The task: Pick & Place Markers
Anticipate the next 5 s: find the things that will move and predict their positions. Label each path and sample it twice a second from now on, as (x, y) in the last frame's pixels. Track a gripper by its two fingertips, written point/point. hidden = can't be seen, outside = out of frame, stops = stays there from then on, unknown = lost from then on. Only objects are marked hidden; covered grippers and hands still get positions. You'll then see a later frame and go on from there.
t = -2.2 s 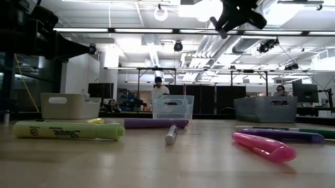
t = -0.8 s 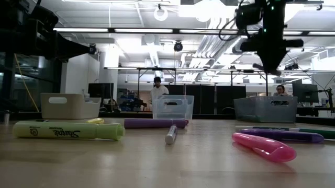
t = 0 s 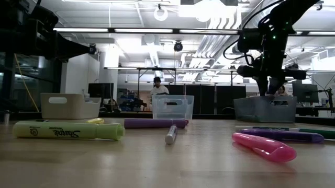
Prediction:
green highlighter: (265, 105) (261, 111) (257, 116) (256, 118) stops
robot's right gripper: (262, 99)/(267, 99) (260, 103)/(265, 103) (258, 103)/(264, 103) (249, 88)/(254, 89) (244, 75)/(247, 77) (248, 67)/(250, 71) (278, 83)/(277, 87) (289, 112)/(288, 117) (283, 125)/(282, 130) (283, 143)/(280, 141) (283, 147)/(279, 143)

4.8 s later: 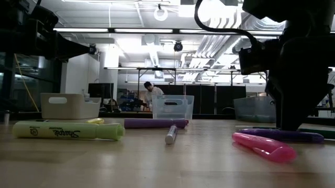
white marker with green cap: (289, 132) (291, 131) (282, 128) (270, 125) (237, 89) (194, 39) (178, 37) (176, 57) (174, 77) (172, 91) hidden
robot's right gripper: (284, 148)/(279, 143) (283, 146)/(281, 144) (281, 142)/(280, 141) (264, 127)/(264, 127) (224, 86)/(225, 88) (187, 36)/(188, 38) (175, 34)/(176, 36) (181, 57)/(183, 58) (169, 75)/(171, 76) (171, 88)/(171, 88) (165, 84)/(165, 84)

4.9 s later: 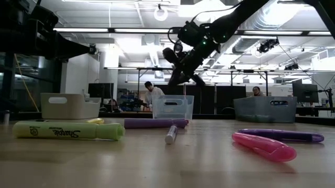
red pen: (167, 123) (167, 123) (167, 123) (167, 123) (167, 123) (167, 123) (168, 123) (168, 122) (168, 108) (167, 93) (167, 80)
robot's right gripper: (167, 86)/(168, 86) (158, 73)/(159, 75) (165, 81)/(165, 82) (163, 96)/(163, 97) (170, 112)/(169, 111) (168, 123)/(169, 121) (170, 124)/(170, 123) (174, 125)/(174, 124) (175, 119)/(175, 119) (171, 90)/(171, 90) (172, 80)/(173, 80)

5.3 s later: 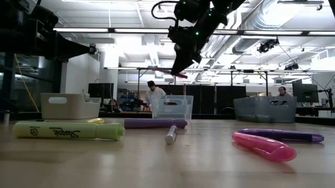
red pen: (168, 72) (173, 70) (176, 74) (174, 82) (171, 90) (175, 95) (175, 101) (174, 102) hidden hidden hidden
robot's right gripper: (172, 73)/(173, 74) (175, 71)/(176, 72) (178, 74)/(179, 74) (170, 83)/(171, 85) (168, 89)/(170, 91) (172, 95)/(174, 96) (171, 103)/(173, 104) (169, 103)/(173, 105) (161, 95)/(165, 98) (159, 75)/(163, 79) (158, 62)/(159, 65)

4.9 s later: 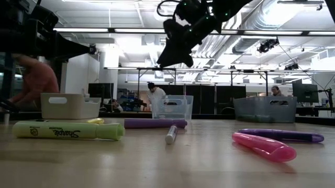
white marker with magenta cap: (172, 134) (172, 134) (172, 134) (172, 134) (172, 134) (172, 134) (172, 134) (172, 134) (176, 134) (187, 133) (191, 132)
robot's right gripper: (158, 63)/(160, 65) (163, 65)/(163, 67) (169, 64)/(170, 67) (184, 66)/(191, 71) (181, 90)/(192, 95) (165, 101)/(192, 110) (162, 134)/(192, 139) (172, 151)/(197, 149) (180, 152)/(197, 150) (191, 154)/(200, 153) (201, 155)/(204, 154)

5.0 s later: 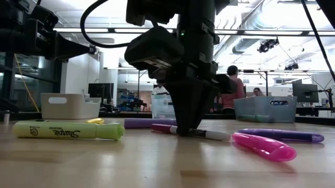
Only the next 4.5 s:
white marker with magenta cap: (191, 132) (191, 132) (184, 105) (177, 78) (172, 57) (174, 60) (175, 64) (174, 71) (174, 79) (172, 84)
robot's right gripper: (201, 155)/(204, 154) (199, 149)/(201, 149) (189, 120)/(191, 120) (179, 89)/(180, 90) (171, 56)/(172, 57) (173, 55)/(174, 55) (177, 64)/(178, 65) (176, 68)/(177, 68) (172, 80)/(173, 81) (165, 82)/(167, 83)

